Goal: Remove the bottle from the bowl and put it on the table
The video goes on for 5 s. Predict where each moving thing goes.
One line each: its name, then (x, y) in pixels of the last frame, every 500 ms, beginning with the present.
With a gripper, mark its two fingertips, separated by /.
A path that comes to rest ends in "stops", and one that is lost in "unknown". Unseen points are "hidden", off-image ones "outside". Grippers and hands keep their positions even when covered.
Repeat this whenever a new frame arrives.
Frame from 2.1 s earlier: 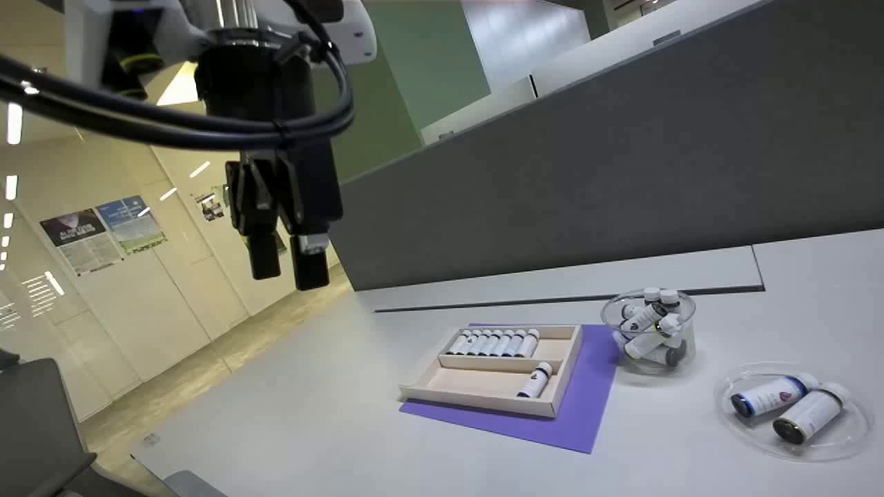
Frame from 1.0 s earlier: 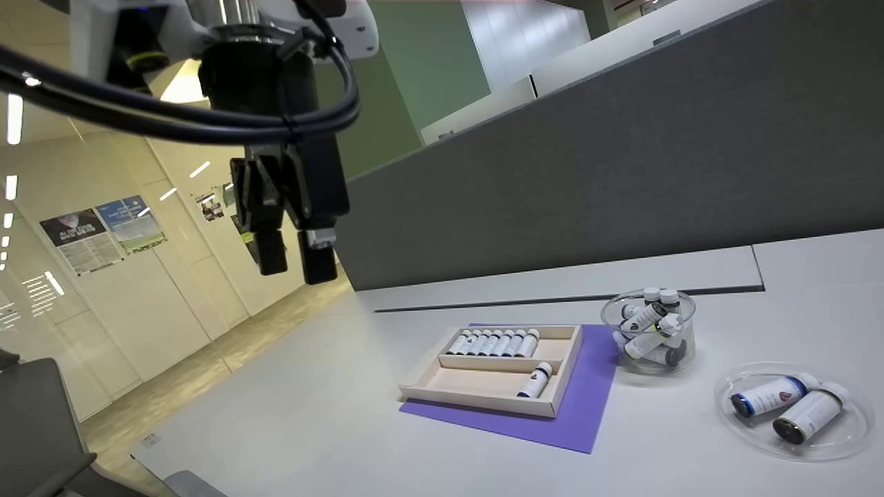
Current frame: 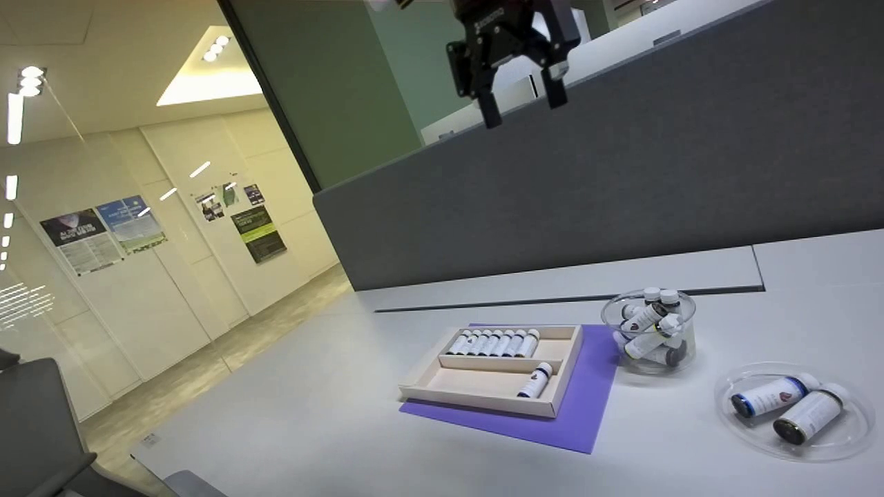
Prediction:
gripper: (559, 105)/(498, 125) (587, 92)/(526, 114) (587, 92)/(526, 114) (589, 96)/(528, 116) (656, 148)/(602, 152) (668, 227)/(634, 214) (646, 231)/(621, 218) (636, 246)/(619, 228) (650, 281)/(644, 254) (659, 305)/(657, 276) (637, 322)/(639, 296)

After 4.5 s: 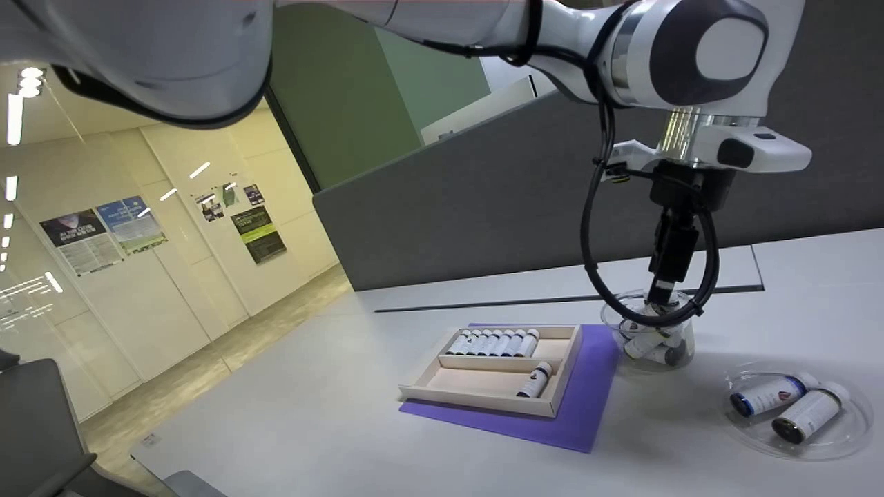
small white bottle: (642, 318) (641, 319) (640, 320) (639, 320) (639, 320) (643, 323) (637, 328) (629, 298) (614, 284) (595, 288) (577, 292)
gripper: (659, 303)/(658, 274) (637, 321)/(640, 295) (633, 329)/(639, 306) (634, 325)/(637, 315) (641, 321)/(646, 306) (650, 327)/(656, 306) (655, 322)/(657, 315) (651, 310)/(653, 305) (634, 240)/(634, 235) (609, 251)/(608, 248) (582, 274)/(579, 272)

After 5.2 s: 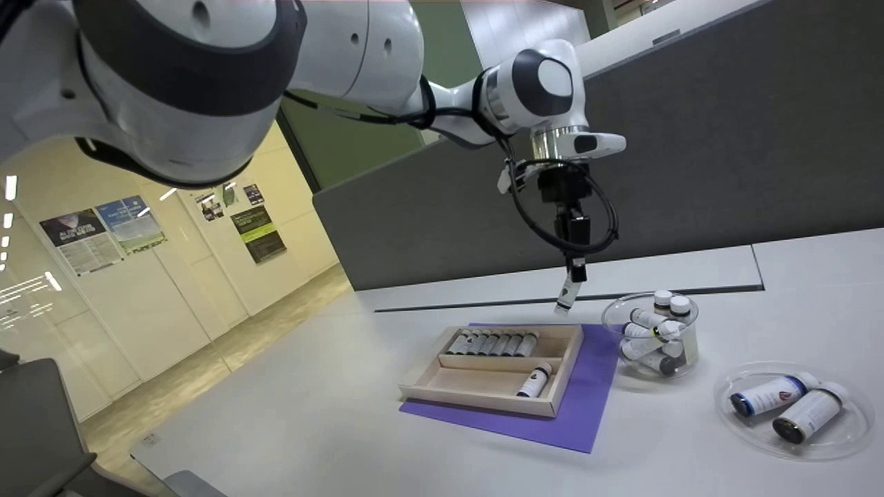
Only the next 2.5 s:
small white bottle: (569, 294) (580, 311) (591, 329) (601, 345) (607, 345) (612, 345)
gripper: (580, 282)/(577, 280) (576, 298)/(572, 297) (597, 313)/(592, 312) (603, 325)/(592, 326) (616, 290)/(594, 289) (620, 272)/(597, 268)

